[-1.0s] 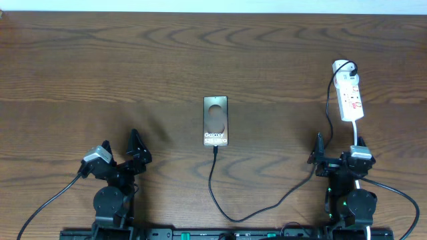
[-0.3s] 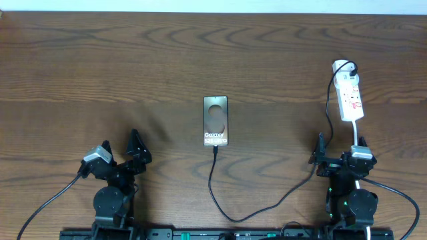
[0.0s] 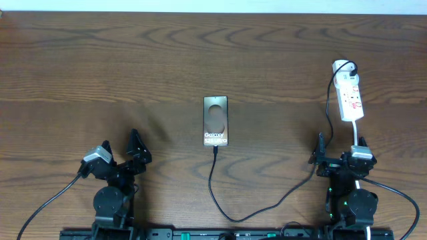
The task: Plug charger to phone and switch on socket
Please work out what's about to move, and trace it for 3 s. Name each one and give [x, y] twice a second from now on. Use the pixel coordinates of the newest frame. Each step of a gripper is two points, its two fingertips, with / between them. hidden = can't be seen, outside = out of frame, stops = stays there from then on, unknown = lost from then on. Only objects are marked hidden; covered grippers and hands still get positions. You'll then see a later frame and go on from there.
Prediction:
robot's left gripper: [108, 142]/[134, 131] [109, 140]/[139, 133] [111, 138]/[145, 135] stops

